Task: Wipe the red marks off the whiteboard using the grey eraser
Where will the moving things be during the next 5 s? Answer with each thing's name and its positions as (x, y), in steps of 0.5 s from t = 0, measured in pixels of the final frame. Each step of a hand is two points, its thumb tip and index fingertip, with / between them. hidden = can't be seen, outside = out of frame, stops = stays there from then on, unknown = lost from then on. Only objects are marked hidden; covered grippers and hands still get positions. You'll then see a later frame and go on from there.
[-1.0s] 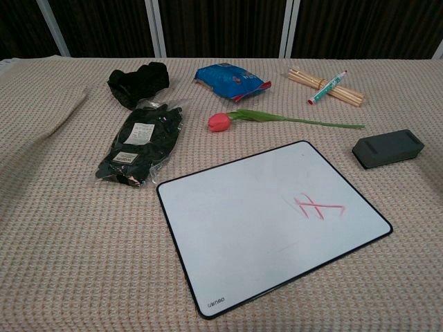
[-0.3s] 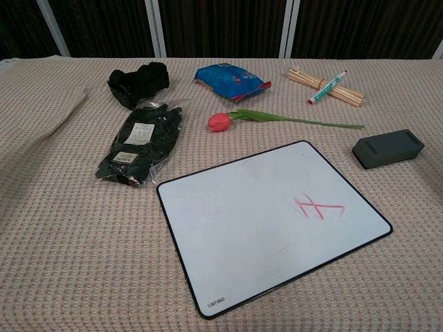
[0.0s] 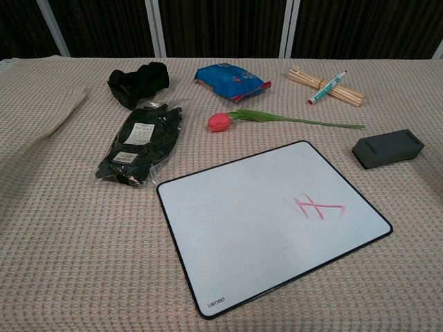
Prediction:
grey eraser: (388, 149) (388, 149) (388, 149) (388, 149) (388, 149) (388, 149) (383, 146) (362, 149) (320, 168) (289, 181) (306, 196)
robot hand: outside outside (442, 131)/(418, 79) (441, 161)/(396, 109) (414, 155)/(381, 118) (401, 155)/(376, 129) (392, 151)/(373, 132) (371, 156)/(352, 136) (331, 174)/(308, 153) (300, 187)/(276, 166) (319, 204)/(293, 182)

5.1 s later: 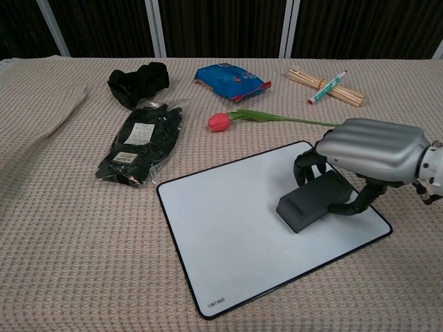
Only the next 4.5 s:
grey eraser: (315, 201) (335, 205) (316, 187) (343, 202) (367, 187) (403, 151) (422, 149) (423, 157) stops
robot hand: (329, 208)/(302, 186) (350, 212)/(322, 192) (328, 194)/(305, 172) (357, 211)/(330, 188) (381, 196)/(354, 173) (414, 158)/(393, 138) (438, 156)/(404, 121) outside outside outside

